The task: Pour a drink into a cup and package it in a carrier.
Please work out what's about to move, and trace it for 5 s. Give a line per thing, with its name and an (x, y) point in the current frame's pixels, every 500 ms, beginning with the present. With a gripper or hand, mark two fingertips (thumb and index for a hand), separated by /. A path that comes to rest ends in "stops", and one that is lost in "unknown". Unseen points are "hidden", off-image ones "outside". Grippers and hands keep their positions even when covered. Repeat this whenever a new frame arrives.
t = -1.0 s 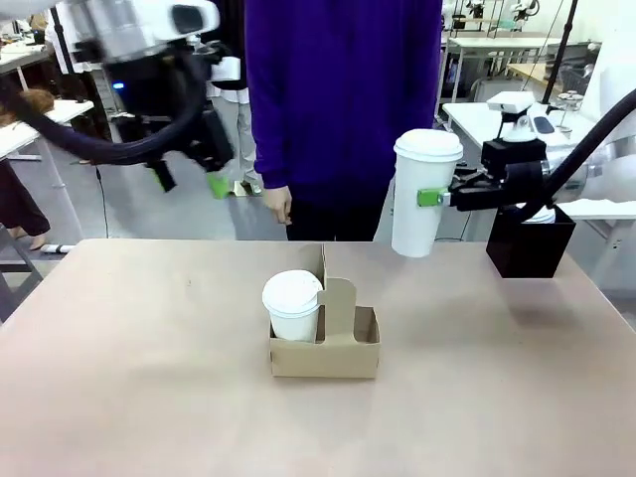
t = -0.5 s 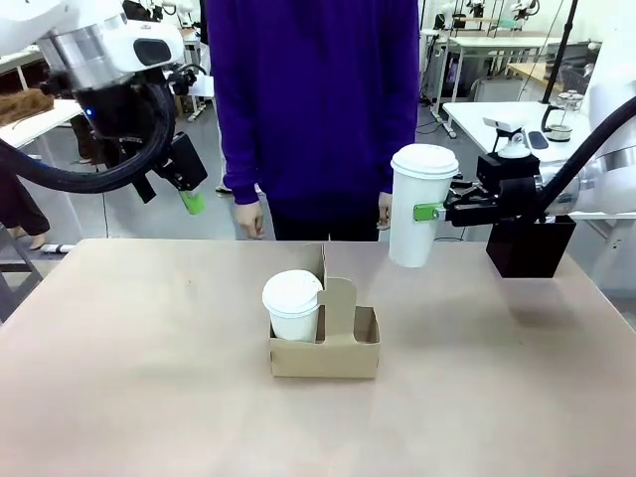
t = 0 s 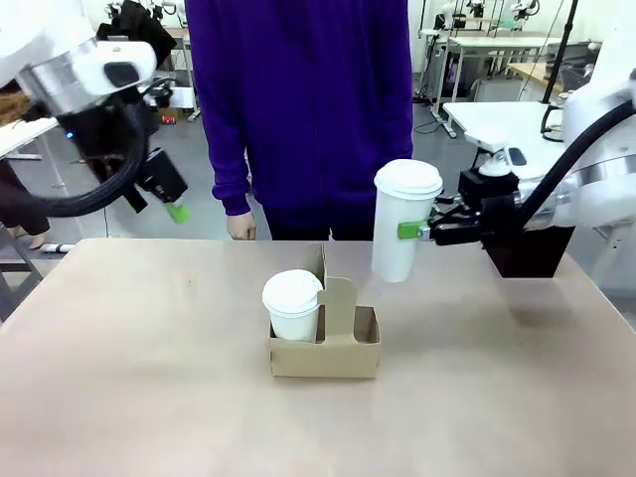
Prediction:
white lidded paper cup: (402, 220) (379, 246) (369, 261) (368, 273) (369, 285) (369, 296) (370, 308) stops
white lidded paper cup: (294, 316) (294, 316) (294, 316) (294, 313) (298, 313) (302, 313) (306, 314) stops
hand on the left: (252, 236)/(246, 242) (256, 237)/(249, 243) (275, 237)/(268, 243) (291, 235)/(284, 243) (290, 235)/(283, 242) (285, 235)/(278, 242) stops
robot's left gripper: (185, 217)/(147, 206) (146, 249)/(120, 236) (142, 260)/(118, 249) stops
robot's right gripper: (387, 208)/(401, 227) (361, 235)/(377, 257) (350, 247)/(369, 268) (348, 262)/(367, 281) (348, 285)/(371, 304) (346, 301)/(370, 320) (349, 302)/(379, 325) (363, 282)/(392, 308) (407, 252)/(426, 283) (499, 211)/(493, 237) (516, 220)/(503, 242)

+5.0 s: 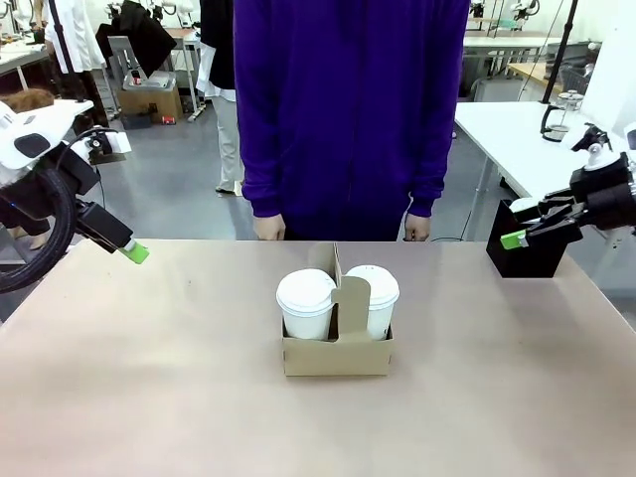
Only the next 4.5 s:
white lidded paper cup: (370, 310) (370, 310) (370, 303) (383, 255) (405, 179) (469, 136) (535, 126) (565, 126) (573, 125) (573, 125)
white lidded paper cup: (307, 314) (307, 314) (308, 308) (342, 260) (396, 186) (488, 141) (577, 124) hidden hidden hidden
brown cardboard cup carrier: (337, 323) (337, 323) (335, 318) (358, 270) (397, 194) (476, 146) (554, 132) (576, 130) (581, 127) (581, 127)
hand on the left: (282, 236)/(276, 243) (329, 208)/(323, 217) (340, 240)/(332, 250) (369, 210)/(360, 220) (408, 139)/(400, 149) (494, 103)/(489, 111) (574, 88)/(578, 95) (602, 96)/(606, 102) (596, 85)/(603, 88) (425, 196)/(430, 202)

